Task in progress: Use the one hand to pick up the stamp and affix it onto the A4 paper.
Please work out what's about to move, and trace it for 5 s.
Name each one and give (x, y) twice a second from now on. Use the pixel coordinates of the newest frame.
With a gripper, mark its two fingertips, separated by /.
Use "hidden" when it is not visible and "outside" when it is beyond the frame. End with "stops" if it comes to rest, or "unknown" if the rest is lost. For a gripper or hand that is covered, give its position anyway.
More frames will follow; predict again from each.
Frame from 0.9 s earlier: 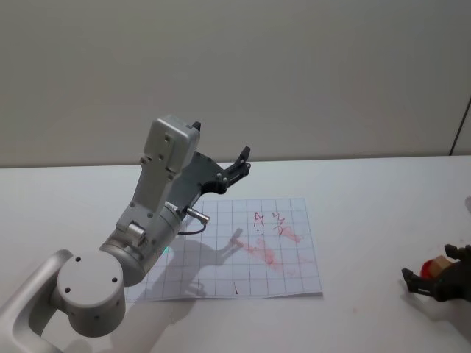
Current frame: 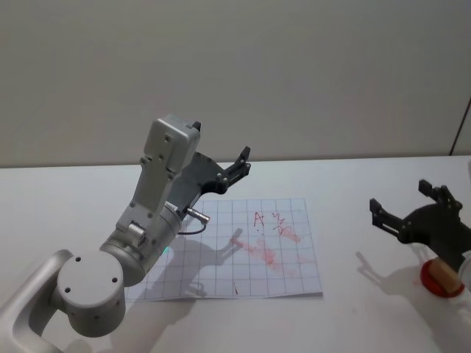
wooden stamp: (447, 274) (447, 274) (447, 274) (447, 274) (447, 274) (447, 274) (447, 274) (447, 274) (447, 273) (435, 262) (393, 236)
robot's right gripper: (373, 205)/(419, 186) (367, 170)/(417, 155) (367, 168)/(417, 153) (395, 171)/(445, 156) (419, 215)/(467, 200) (433, 272)/outside (436, 286)/outside (429, 282)/(465, 265) (436, 277)/(452, 269) (434, 268)/(444, 263) (393, 236)/(402, 231)

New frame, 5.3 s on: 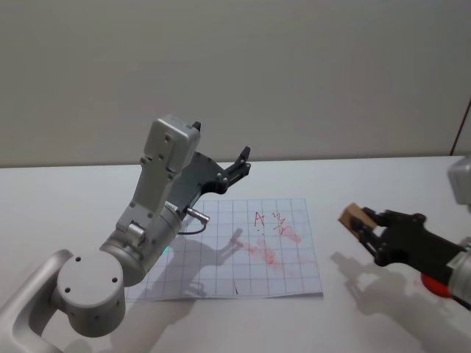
wooden stamp: (358, 221) (291, 227) (255, 244) (249, 252) (247, 251) (278, 242) (331, 228) (385, 214) (416, 227) (443, 248) (448, 258)
robot's right gripper: (354, 224)/(362, 218) (280, 228)/(287, 221) (247, 249)/(253, 242) (246, 259)/(252, 251) (245, 263)/(250, 256) (241, 230)/(248, 223) (284, 185)/(292, 179) (368, 200)/(377, 196) (437, 259)/(447, 255) (451, 261)/(461, 257) (440, 262)/(450, 256)

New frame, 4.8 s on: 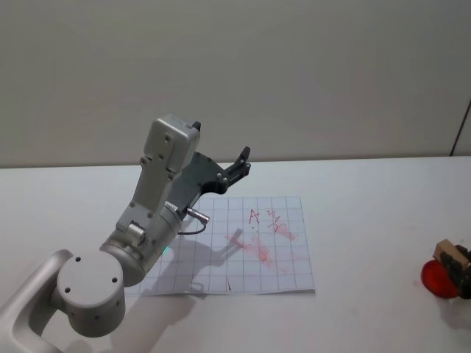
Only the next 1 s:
wooden stamp: (451, 257) (442, 259) (443, 266)
robot's right gripper: (446, 260)/(456, 255) (436, 262)/(445, 257) (423, 267)/(448, 253)

